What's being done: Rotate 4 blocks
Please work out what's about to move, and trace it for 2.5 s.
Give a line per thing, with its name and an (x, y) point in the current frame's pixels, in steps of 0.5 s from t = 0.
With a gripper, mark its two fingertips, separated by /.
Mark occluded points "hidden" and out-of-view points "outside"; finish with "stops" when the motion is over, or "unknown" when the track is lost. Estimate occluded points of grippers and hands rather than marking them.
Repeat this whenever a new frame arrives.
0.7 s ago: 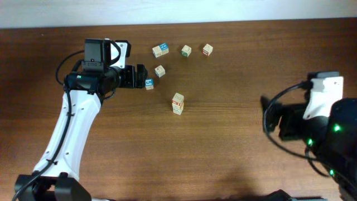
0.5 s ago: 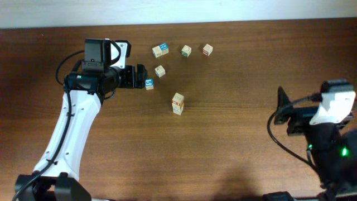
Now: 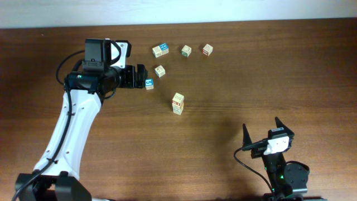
robot's left gripper: (120, 72)/(146, 73) (120, 73)/(146, 74) (104, 107)/(134, 113) (98, 124)/(129, 129) stops

